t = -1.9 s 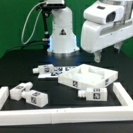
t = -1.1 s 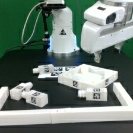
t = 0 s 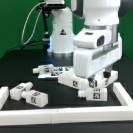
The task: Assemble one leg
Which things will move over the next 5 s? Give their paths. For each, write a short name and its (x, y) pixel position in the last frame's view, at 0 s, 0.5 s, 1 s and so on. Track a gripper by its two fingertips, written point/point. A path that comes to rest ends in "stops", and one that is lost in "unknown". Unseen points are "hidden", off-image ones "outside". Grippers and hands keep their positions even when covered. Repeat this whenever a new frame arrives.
white table leg with tags: (94, 94) (94, 94) (94, 94) (90, 90) (81, 84) (65, 76) (50, 73) (43, 73) (38, 74) (38, 78) (38, 79)
gripper: (95, 86)/(106, 78) (98, 91)/(108, 83) (94, 99)/(104, 91) (97, 97)/(102, 93) (81, 87)/(85, 83) (73, 80)/(78, 78) (46, 74)/(54, 73) (44, 75)/(52, 74) (31, 75)/(38, 73) (34, 80)/(42, 78) (33, 79)/(45, 76)

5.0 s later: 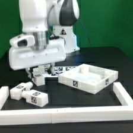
white square tabletop: (88, 78) (88, 78) (88, 78) (88, 78) (88, 78) (89, 74) (88, 63) (88, 67) (90, 80) (92, 88) (93, 92)
gripper: (33, 79)/(45, 76) (46, 70)/(62, 65) (61, 76)/(75, 71) (72, 88)/(85, 83) (75, 88)/(81, 85) (74, 83)/(75, 82) (62, 69)/(64, 69) (63, 71)/(65, 70) (64, 90)/(66, 90) (64, 91)/(65, 91) (65, 102)/(67, 102)

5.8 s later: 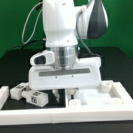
gripper: (62, 102)/(71, 102) (55, 80)/(77, 79) (51, 80)/(73, 78) (35, 72)/(56, 70) (33, 73)/(52, 70) (31, 71)/(50, 67) (44, 70)/(62, 67) (30, 72)/(48, 68) (31, 73)/(49, 69) (29, 74)/(46, 71) (31, 77)/(49, 75)

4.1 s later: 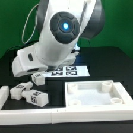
white table leg with tags: (38, 79) (38, 79) (38, 79) (38, 79) (39, 77) (47, 66) (58, 59) (72, 56) (97, 59) (111, 65) (113, 72)
gripper: (31, 74)/(49, 70) (29, 74)/(46, 71) (31, 77)/(49, 75) (29, 80)/(47, 77) (35, 79)/(42, 78) (45, 62)/(53, 60) (48, 61)/(56, 59) (72, 48)/(82, 47) (82, 52)/(92, 51) (109, 53)/(121, 51) (108, 64)/(119, 63)

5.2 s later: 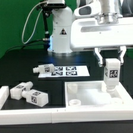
white table leg with tags: (112, 75) (115, 79) (118, 84) (118, 88) stops
gripper: (106, 65)/(117, 65) (109, 69)/(120, 69) (112, 74)/(123, 74) (112, 79)/(122, 78) (112, 80)/(123, 79) (106, 80)/(128, 79) (106, 79)/(131, 77) (106, 83)/(131, 82) (113, 83)/(125, 83) (112, 82)/(122, 84) (113, 82)/(119, 85)

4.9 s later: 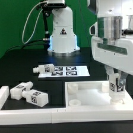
gripper: (113, 82)/(119, 85) (110, 80)/outside (107, 82)/outside (113, 82)/(128, 82) (114, 82)/(125, 84) (112, 82)/(117, 86) (110, 80)/(129, 87) (109, 81)/outside (106, 84)/(131, 83) (113, 83)/(124, 84) (115, 82)/(121, 86)

